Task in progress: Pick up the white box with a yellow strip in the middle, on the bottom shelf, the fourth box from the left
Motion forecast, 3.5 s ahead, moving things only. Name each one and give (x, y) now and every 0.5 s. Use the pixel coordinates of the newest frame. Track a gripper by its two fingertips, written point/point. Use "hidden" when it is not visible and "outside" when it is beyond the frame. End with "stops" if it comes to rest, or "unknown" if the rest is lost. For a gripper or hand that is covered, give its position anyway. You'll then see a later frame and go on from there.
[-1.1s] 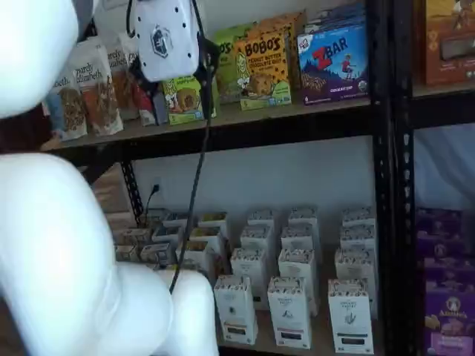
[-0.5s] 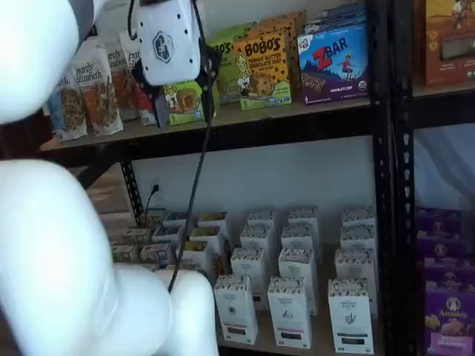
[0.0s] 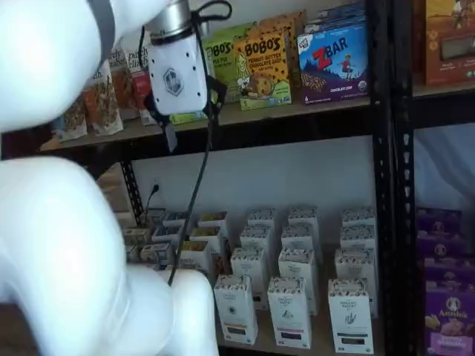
gripper: (174, 141)/(214, 138) (180, 162)/(218, 160) (183, 183)/(218, 182) (182, 211)/(215, 211) (184, 235)/(215, 236) (188, 253)/(217, 253) (193, 262)/(220, 261) (198, 266)/(225, 265)

